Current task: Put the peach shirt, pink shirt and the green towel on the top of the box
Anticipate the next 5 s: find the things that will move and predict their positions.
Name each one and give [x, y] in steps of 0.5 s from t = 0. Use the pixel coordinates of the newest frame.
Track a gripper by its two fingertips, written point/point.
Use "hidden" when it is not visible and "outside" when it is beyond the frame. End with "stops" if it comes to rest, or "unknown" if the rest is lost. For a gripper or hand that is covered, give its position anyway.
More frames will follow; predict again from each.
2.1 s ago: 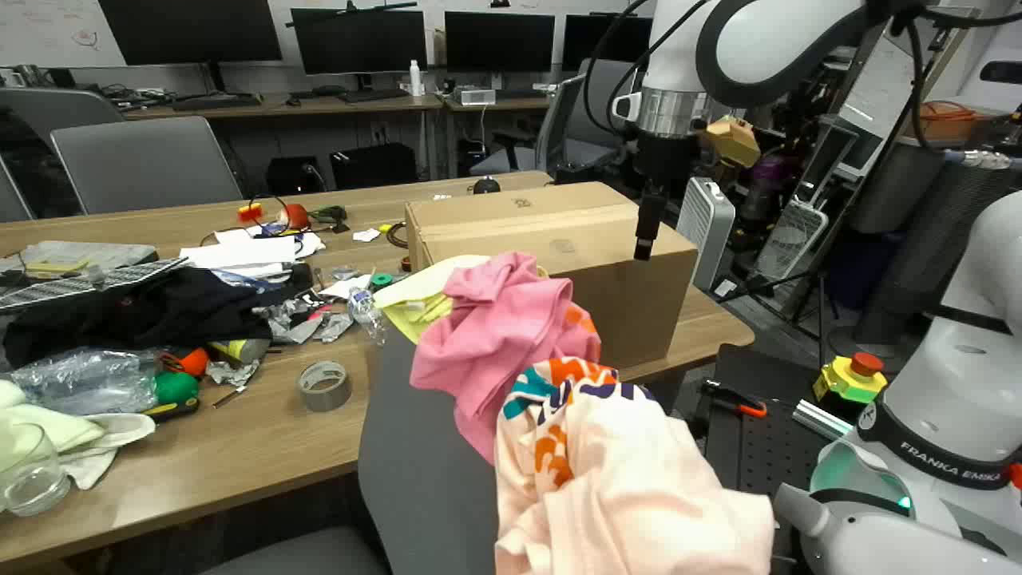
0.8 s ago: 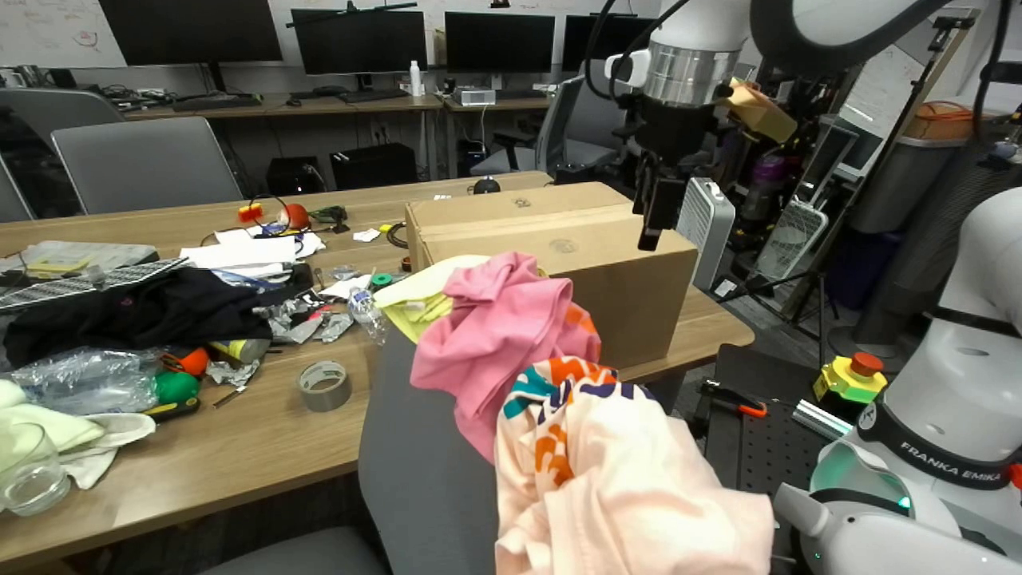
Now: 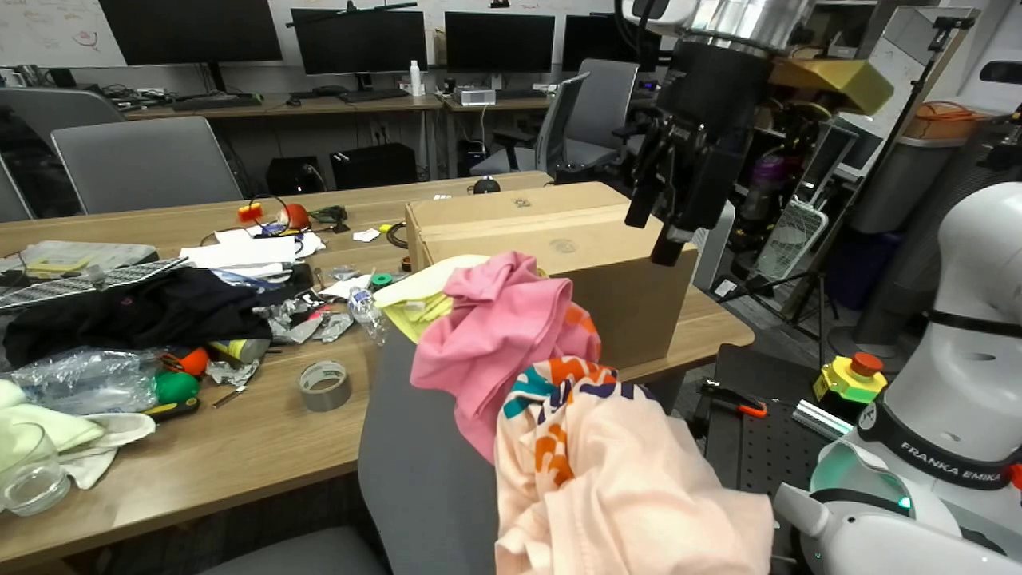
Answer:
peach shirt: [615, 484] [615, 484] [615, 484] [615, 484] [618, 490] [618, 494] [613, 491] [591, 479] [569, 437] [570, 348] [591, 184]
gripper: [633, 226]/[659, 262] [633, 270]/[671, 321] [620, 304]/[663, 362] [618, 368]/[670, 444] [614, 402]/[676, 496] [615, 427]/[679, 525] [613, 445]/[639, 487] [579, 427]/[587, 442] [549, 365]/[555, 380] [570, 245]/[576, 260] [621, 59]/[625, 71]

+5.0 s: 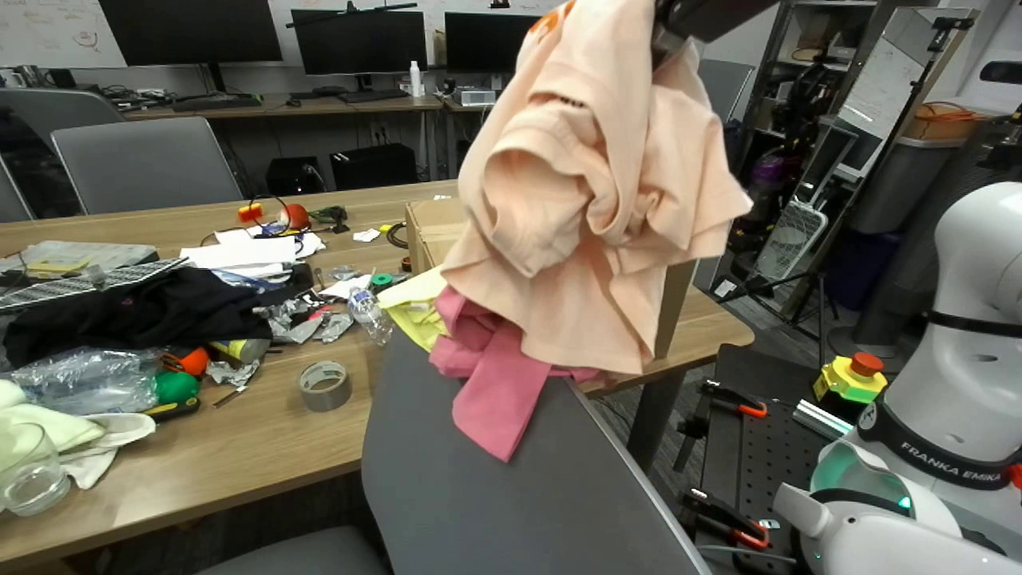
peach shirt: [591, 184] [602, 148] [614, 112] [620, 85] [607, 93] [597, 111] [592, 147] [587, 183] [584, 204] stops
gripper: [621, 59]/[625, 71] outside outside outside/[632, 2] [624, 22]/[620, 29] [605, 21]/[599, 28] outside/[589, 25] [605, 38]/[566, 86] [605, 75]/[574, 124] [596, 137]/[586, 188] [576, 215]/[590, 280]

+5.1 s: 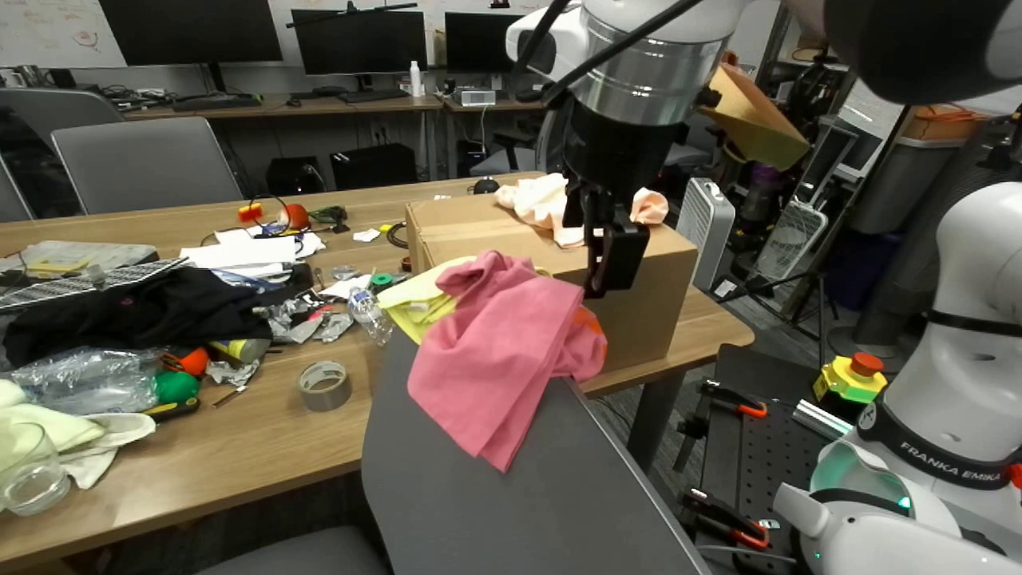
pink shirt: [505, 351] [504, 351] [503, 351] [502, 349] [499, 341] [496, 334] [502, 305] [515, 257] [529, 212] [537, 210] [547, 131]
gripper: [570, 226]/[590, 292] [550, 256]/[590, 319] [531, 283]/[578, 347] [524, 306]/[564, 360] [532, 318]/[544, 334] [527, 309]/[531, 314] [517, 231]/[521, 237] [549, 95]/[551, 101] [579, 57]/[581, 63] [601, 68]/[601, 73] outside

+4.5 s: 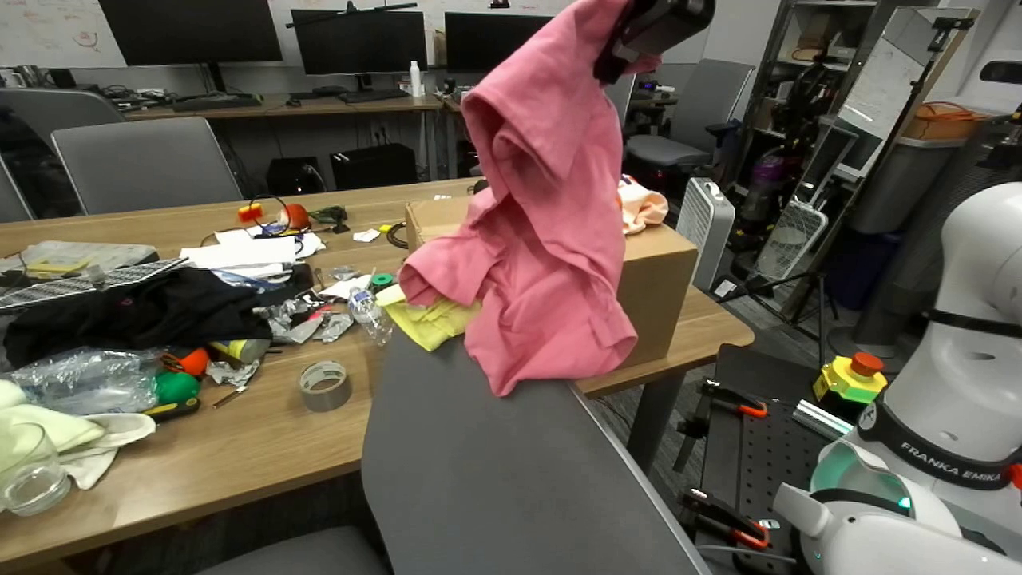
pink shirt: [537, 216] [546, 136] [558, 66] [581, 59] [596, 74] [604, 146] [594, 204] stops
gripper: [599, 67]/[600, 73] outside outside outside outside outside outside/[605, 12] [613, 11]/[573, 65] [577, 60]/[548, 107] [531, 176]/[526, 228] [510, 261]/[537, 313]

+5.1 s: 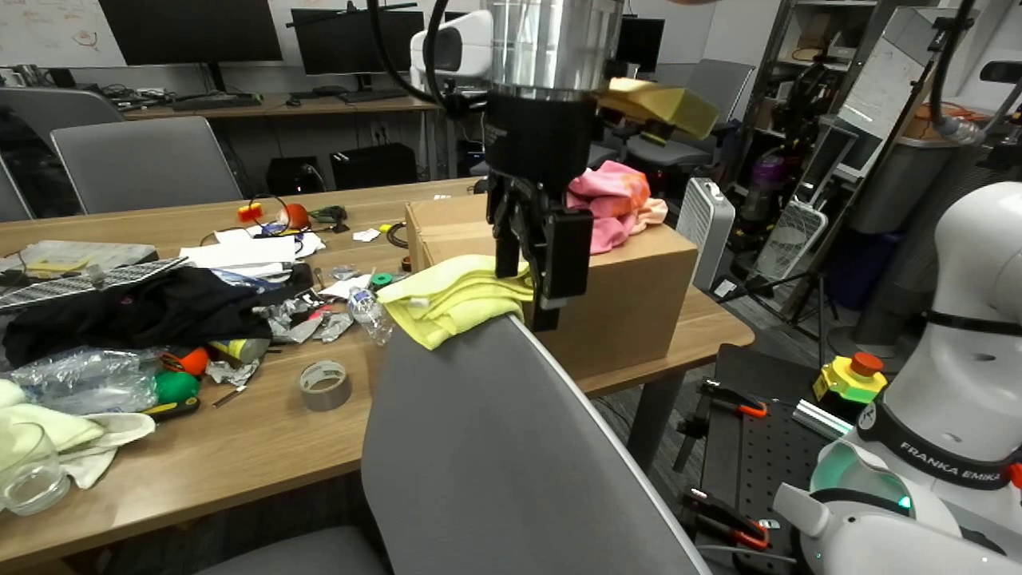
yellow-green towel: [462, 295] [462, 295] [462, 295] [461, 295] [458, 292] [446, 279] [444, 277] [447, 266] [453, 209] [470, 150] [511, 108]
gripper: [507, 275]/[543, 326] [500, 281]/[542, 333] [478, 257]/[520, 314] [471, 234]/[509, 295] [470, 227]/[504, 285] [470, 237]/[489, 272] [481, 263]/[482, 266] [480, 263]/[481, 265] [475, 187]/[476, 190] [506, 83]/[505, 85] [543, 50]/[541, 51]

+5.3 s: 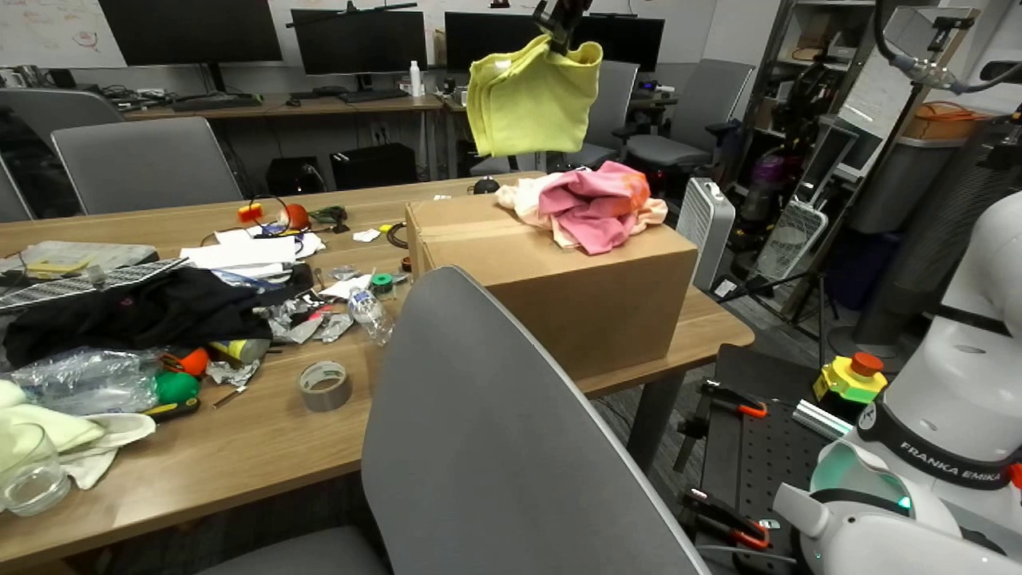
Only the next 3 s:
yellow-green towel: [533, 101] [551, 80] [547, 149] [542, 192] stops
gripper: [561, 44]/[560, 46] [577, 26]/[576, 28] [579, 17]/[571, 26] [595, 13]/[566, 48] [596, 81]/[575, 129] [628, 118]/[622, 164] [633, 135]/[622, 179]

